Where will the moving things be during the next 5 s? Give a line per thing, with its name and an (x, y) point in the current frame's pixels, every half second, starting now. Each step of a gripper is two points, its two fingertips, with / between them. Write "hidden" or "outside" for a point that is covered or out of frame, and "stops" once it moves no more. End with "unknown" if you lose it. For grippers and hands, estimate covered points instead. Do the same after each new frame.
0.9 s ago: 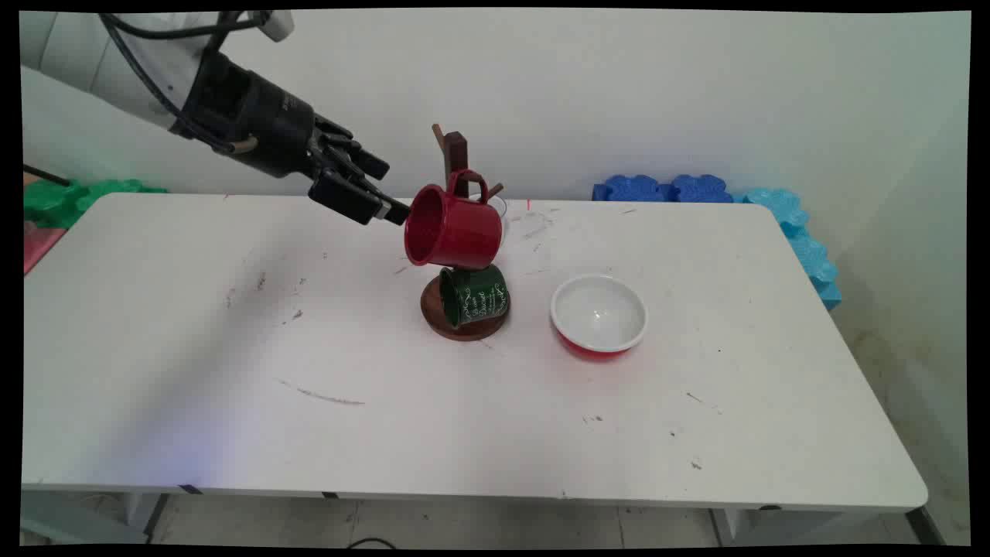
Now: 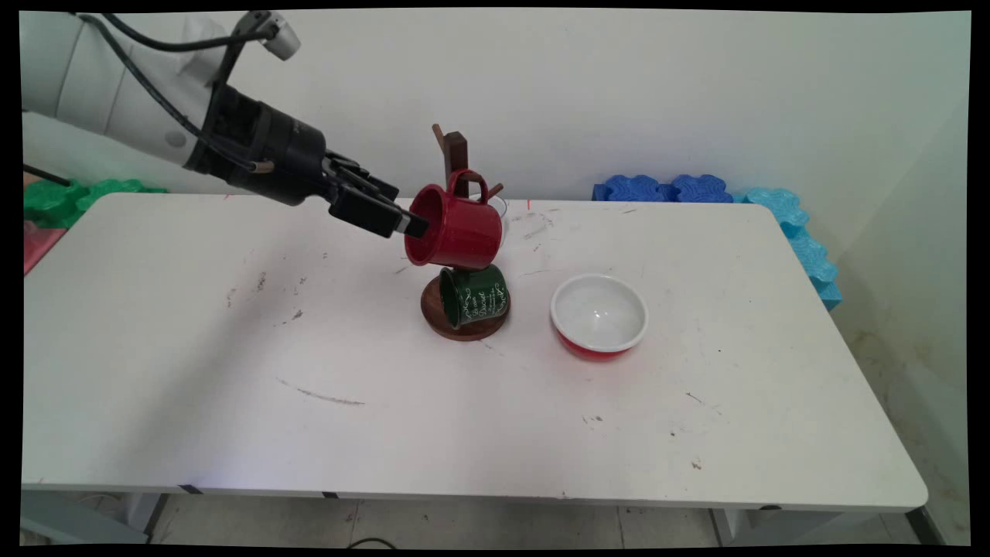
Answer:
robot gripper: (424, 227)/(396, 193) (436, 236)/(408, 204) (450, 246)/(420, 215) (465, 254)/(434, 223) (475, 258)/(445, 227) (474, 254)/(454, 233) (474, 251)/(463, 239) (474, 249)/(469, 243) stops

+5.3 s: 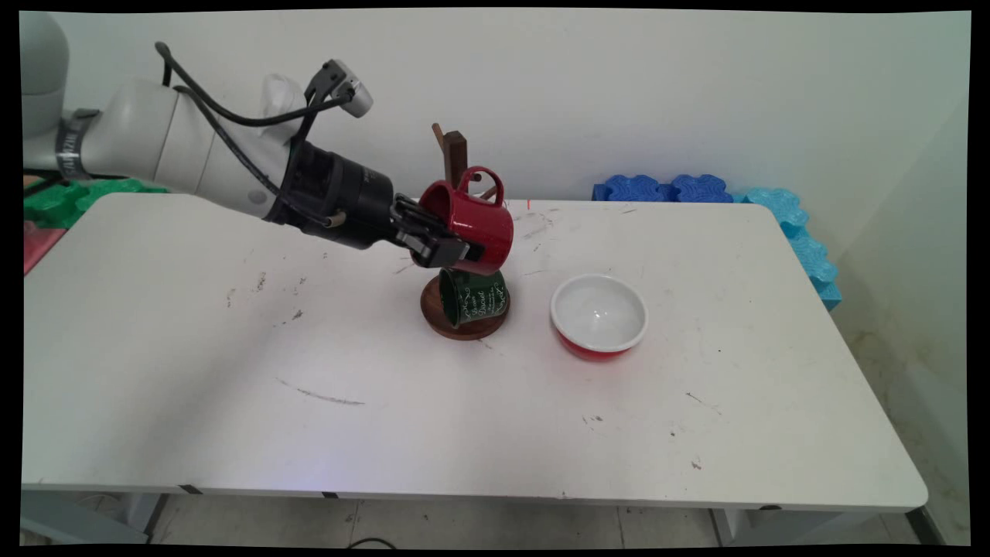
red mug: (466, 224) (461, 230) (444, 235) (408, 234) (371, 234) (345, 238) (321, 243) (305, 248) (309, 253) (321, 256) (334, 263)
robot gripper: (483, 254)/(478, 248) (475, 261)/(471, 255) (455, 268)/(450, 261) (415, 267)/(412, 261) (375, 266)/(373, 260) (345, 270)/(344, 264) (316, 275)/(316, 269) (296, 280)/(296, 273) (299, 283)/(299, 277) (309, 287)/(309, 280) (320, 292)/(320, 286)

